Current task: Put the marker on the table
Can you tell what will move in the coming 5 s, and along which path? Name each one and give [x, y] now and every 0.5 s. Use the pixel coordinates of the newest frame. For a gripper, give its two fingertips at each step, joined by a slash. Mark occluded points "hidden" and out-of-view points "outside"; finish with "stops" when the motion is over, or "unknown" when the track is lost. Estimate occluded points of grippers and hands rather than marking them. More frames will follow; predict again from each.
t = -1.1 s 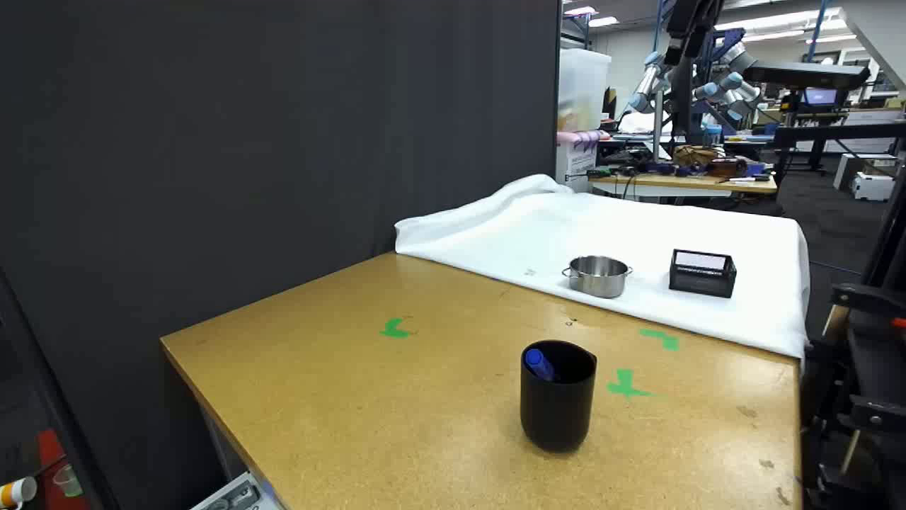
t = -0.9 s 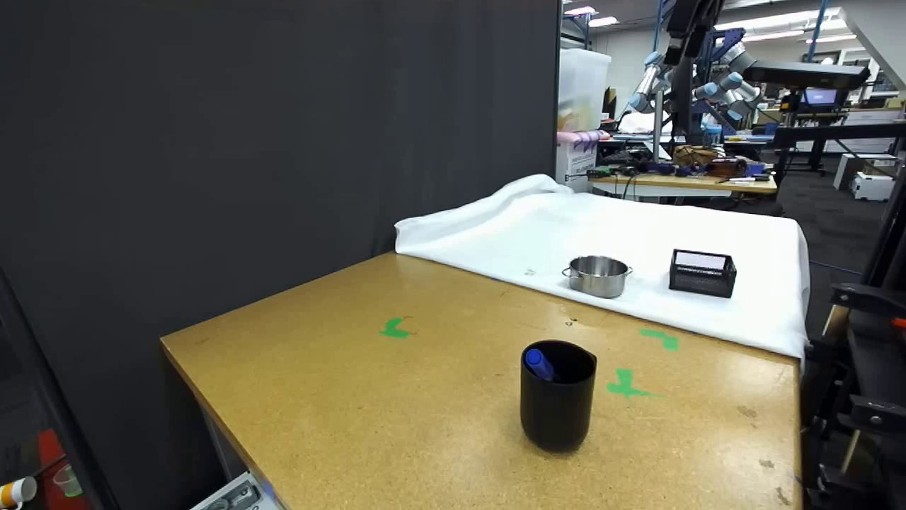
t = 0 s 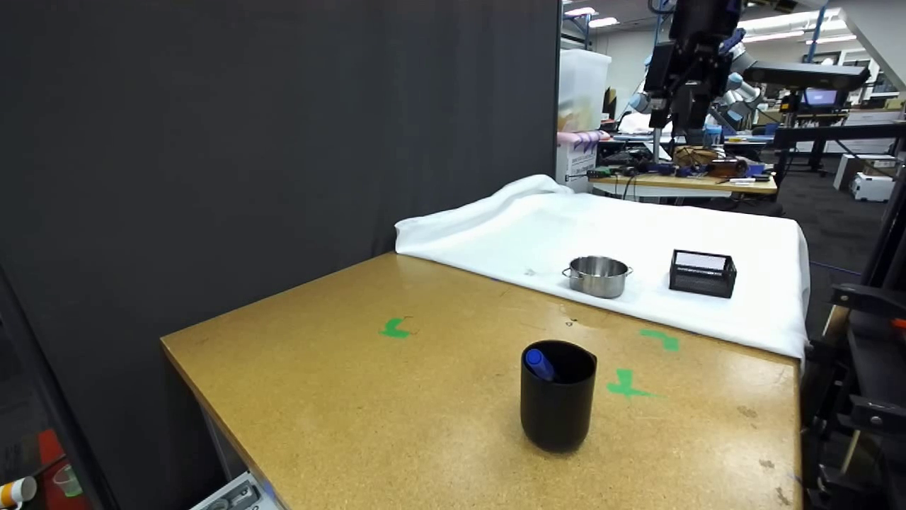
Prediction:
gripper: [691, 127]/[658, 127] [683, 168]/[630, 160] [677, 177]/[622, 166] [692, 204]/[629, 194] [701, 253]/[626, 240] [686, 287]/[605, 268] [656, 316]/[592, 299] [626, 344]/[570, 327] [574, 370]/[533, 354] [563, 370]/[525, 355] [580, 386]/[543, 373]

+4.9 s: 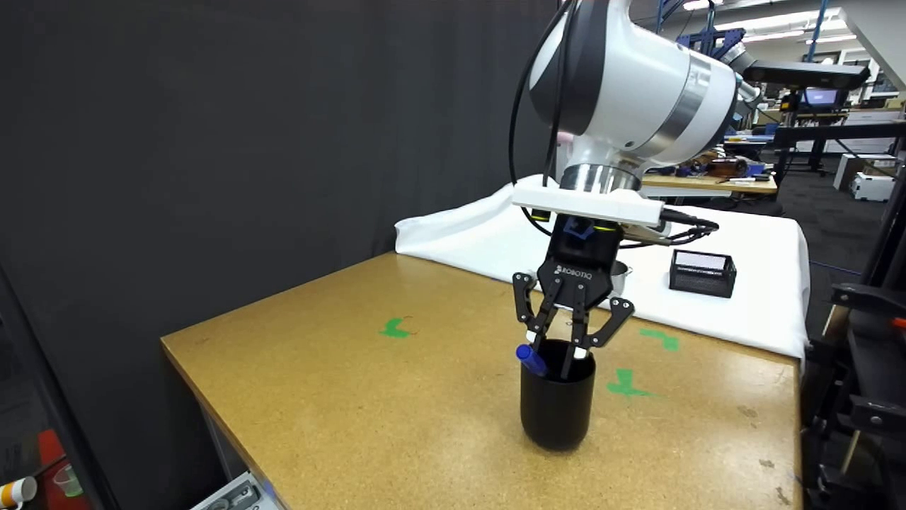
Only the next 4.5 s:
marker with blue cap: [546, 380] [564, 377] [554, 366] [523, 304] [504, 225] [535, 246] [560, 307] [568, 322] [575, 337] [579, 346]
gripper: [568, 378]/[538, 367] [575, 388]/[561, 383] [570, 382]/[556, 377] [535, 330]/[522, 325] [510, 241]/[500, 235] [548, 262]/[539, 257] [571, 317]/[563, 312] [577, 343]/[564, 336] [595, 354]/[557, 333] [596, 346]/[549, 320]

